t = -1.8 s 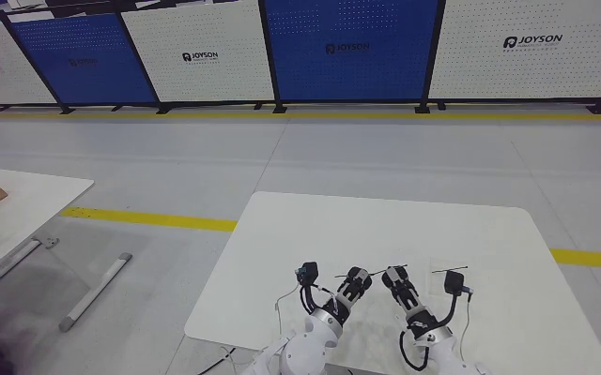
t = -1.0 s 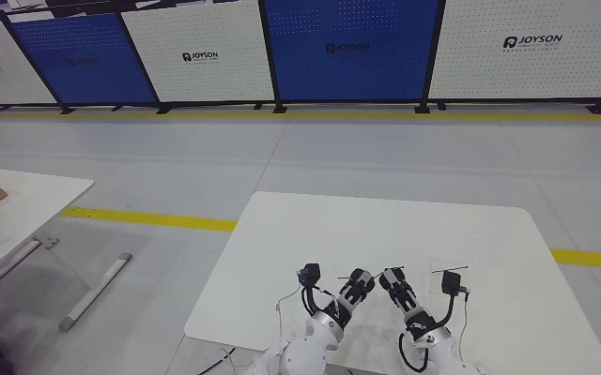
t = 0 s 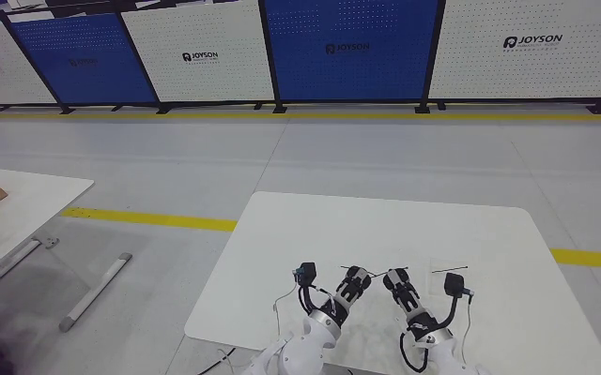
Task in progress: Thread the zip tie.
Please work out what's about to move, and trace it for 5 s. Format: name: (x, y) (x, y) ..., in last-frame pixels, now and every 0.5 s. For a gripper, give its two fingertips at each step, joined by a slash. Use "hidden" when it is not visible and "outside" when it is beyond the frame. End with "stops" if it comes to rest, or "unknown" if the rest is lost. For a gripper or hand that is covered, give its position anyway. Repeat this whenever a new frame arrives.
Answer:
black zip tie: (359, 270) (353, 265) (348, 260) (343, 255) (347, 257) (352, 260) (356, 263) (359, 265) stops
black zip tie: (388, 273) (381, 265) (373, 257) (366, 248) (372, 251) (377, 257) (380, 261) (384, 264) (385, 266) (386, 268) (381, 271)
left gripper: (363, 269)/(361, 273) (357, 264)/(355, 267) (351, 259)/(350, 262) (345, 254)/(345, 257) (348, 256)/(349, 260) (355, 259)/(354, 263) (358, 262)/(357, 266) (362, 265)/(360, 268) stops
right gripper: (391, 271)/(394, 273) (387, 272)/(404, 275) (384, 273)/(413, 277) (380, 274)/(423, 279) (377, 278)/(421, 280) (370, 278)/(407, 275) (369, 276)/(398, 273) (370, 274)/(390, 271) (375, 272)/(386, 271) (375, 273)/(385, 271) (376, 274)/(381, 272)

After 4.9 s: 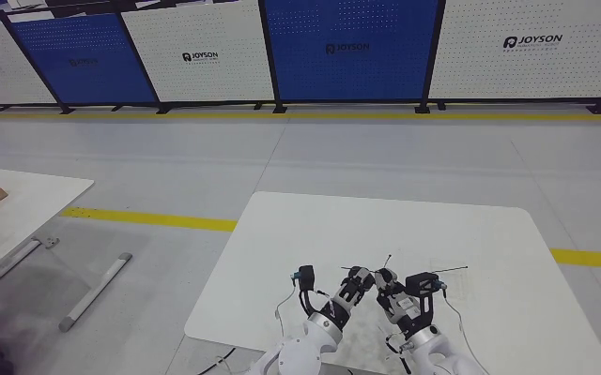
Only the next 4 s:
black zip tie: (361, 269) (361, 268) (361, 266) (358, 265) (357, 264) (357, 264) (359, 264) (338, 252) (330, 251)
black zip tie: (381, 271) (381, 270) (381, 269) (376, 270) (373, 271) (373, 272) (374, 273) (354, 262) (346, 260)
left gripper: (364, 269)/(362, 272) (364, 268)/(362, 271) (364, 266)/(362, 269) (362, 263)/(360, 267) (362, 263)/(360, 266) (362, 263)/(360, 267) (362, 263)/(360, 267) (341, 251)/(339, 254) (332, 250)/(331, 254)
right gripper: (377, 274)/(381, 272) (376, 275)/(380, 273) (375, 275)/(380, 274) (374, 276)/(380, 274) (372, 277)/(377, 275) (372, 276)/(378, 275) (372, 276)/(378, 274) (403, 272)/(438, 272) (420, 271)/(458, 274)

